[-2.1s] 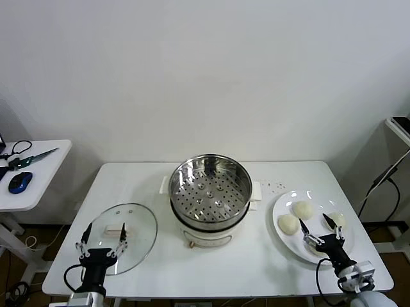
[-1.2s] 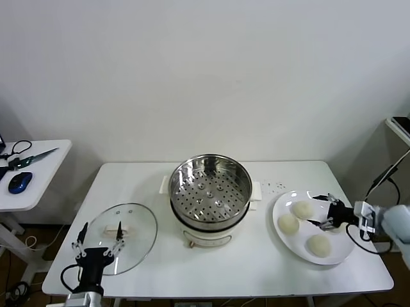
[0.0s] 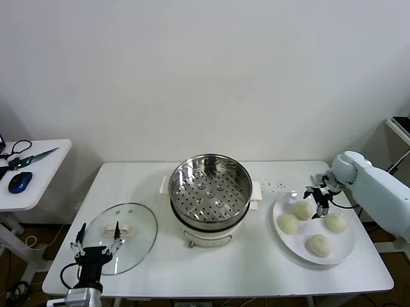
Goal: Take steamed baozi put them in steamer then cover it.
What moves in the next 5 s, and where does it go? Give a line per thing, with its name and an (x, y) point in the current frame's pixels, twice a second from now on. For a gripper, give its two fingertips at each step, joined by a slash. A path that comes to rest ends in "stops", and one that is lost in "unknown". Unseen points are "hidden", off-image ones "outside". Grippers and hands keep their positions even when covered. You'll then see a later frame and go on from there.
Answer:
white baozi: (303, 210) (302, 210) (302, 209) (281, 179) (260, 150) (224, 157) (211, 173) (209, 177) stops
robot's left gripper: (85, 222)/(117, 221) (85, 223)/(117, 221) (86, 224)/(118, 222) (87, 225)/(119, 224) (88, 227)/(120, 226) (87, 226)/(119, 225) (87, 226)/(119, 226) (89, 227)/(120, 227) (88, 227)/(120, 227) (90, 226)/(122, 226) (90, 230)/(122, 231)
robot's right gripper: (304, 201)/(312, 221) (301, 202)/(309, 221) (301, 202)/(307, 218) (287, 174)/(298, 189) (246, 144)/(264, 153) (211, 159)/(230, 161) (202, 177)/(220, 176) (199, 178)/(222, 177) (213, 158)/(236, 164) (260, 156)/(272, 177) (286, 194)/(293, 216)

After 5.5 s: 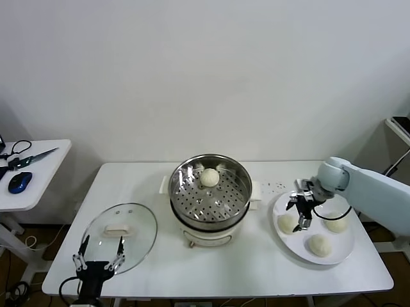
white baozi: (288, 224) (288, 222) (288, 221) (272, 187) (252, 157) (226, 173) (201, 189) (192, 196) stops
robot's right gripper: (289, 212)/(295, 234) (290, 216)/(295, 236) (291, 214)/(294, 232) (283, 174)/(286, 191) (242, 145)/(246, 163) (204, 167)/(209, 185) (193, 186)/(198, 203) (195, 181)/(202, 202) (233, 163)/(243, 185) (290, 184)/(300, 207) (314, 217)/(325, 240)

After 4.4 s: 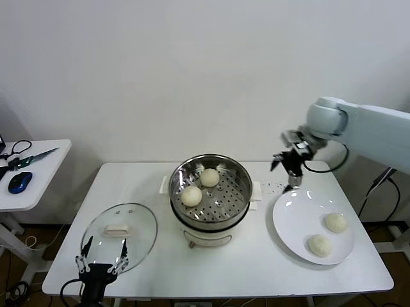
white baozi: (320, 245) (320, 245) (320, 245) (319, 245) (316, 234) (292, 178) (239, 165) (220, 195) (211, 211) stops
robot's right gripper: (280, 176)/(290, 199) (312, 212)/(323, 235) (317, 231)/(329, 255) (315, 236)/(326, 258) (310, 224)/(321, 243) (280, 173)/(299, 184) (227, 167)/(248, 171) (205, 201)/(227, 201) (201, 215)/(223, 213) (200, 204)/(226, 204) (232, 162)/(254, 176)

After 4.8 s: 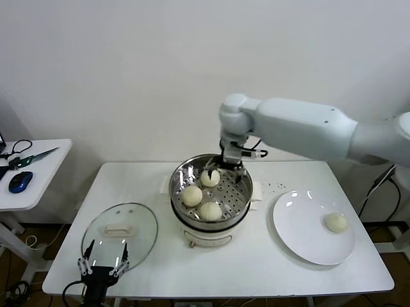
white baozi: (336, 223) (336, 223) (336, 223) (335, 222) (335, 221) (334, 220) (309, 191) (258, 158) (227, 173) (233, 191) (233, 192)
robot's left gripper: (94, 240)/(126, 242) (96, 236)/(128, 240) (97, 236)/(128, 239) (97, 238)/(128, 242) (97, 239)/(128, 242) (97, 239)/(128, 243) (104, 240)/(135, 244) (117, 235)/(147, 242) stops
robot's right gripper: (214, 177)/(239, 184) (274, 162)/(288, 183) (320, 196)/(329, 219) (336, 210)/(344, 232) (335, 214)/(343, 236) (336, 214)/(341, 232) (308, 185)/(312, 202) (258, 152)/(261, 170) (229, 167)/(233, 184) (233, 183)/(238, 200) (232, 180)/(238, 200)

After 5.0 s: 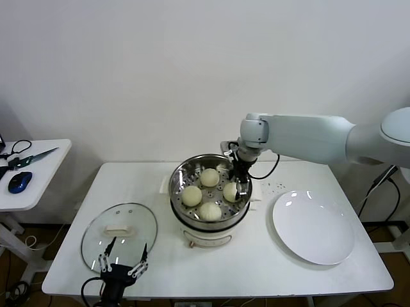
glass lid with white handle: (119, 239) (119, 239) (119, 239) (119, 239) (119, 239) (119, 239) (119, 238) (119, 238) (117, 238) (106, 232) (101, 215)
robot's left gripper: (117, 236)/(146, 242) (112, 236)/(142, 242) (109, 232)/(140, 238) (102, 223)/(133, 231) (110, 223)/(128, 240) (115, 221)/(121, 237) (117, 213)/(119, 228) (116, 207)/(118, 222) (118, 211)/(119, 217) (112, 209)/(112, 210) (91, 190)/(92, 191)
robot's right gripper: (232, 180)/(238, 200) (228, 163)/(233, 184) (228, 133)/(223, 156) (257, 127)/(240, 143) (289, 154)/(268, 163) (312, 178)/(289, 185) (321, 186)/(297, 192) (322, 191)/(299, 197) stops

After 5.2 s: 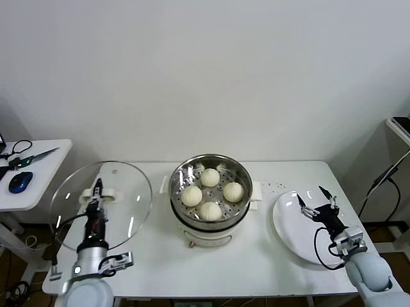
glass lid with white handle: (101, 207) (150, 189) (198, 183) (210, 185) stops
robot's left gripper: (96, 180)/(97, 182) (142, 160)/(142, 162) (193, 156)/(193, 158) (209, 158)/(209, 160) (210, 161)/(210, 163) (210, 161)/(211, 163) (211, 163)/(211, 165) (212, 163)/(213, 165) (213, 162)/(213, 166) (205, 158)/(206, 173) (190, 160)/(196, 180)
robot's right gripper: (320, 190)/(297, 198) (320, 191)/(298, 199) (326, 193)/(304, 200) (327, 194)/(305, 202) stops

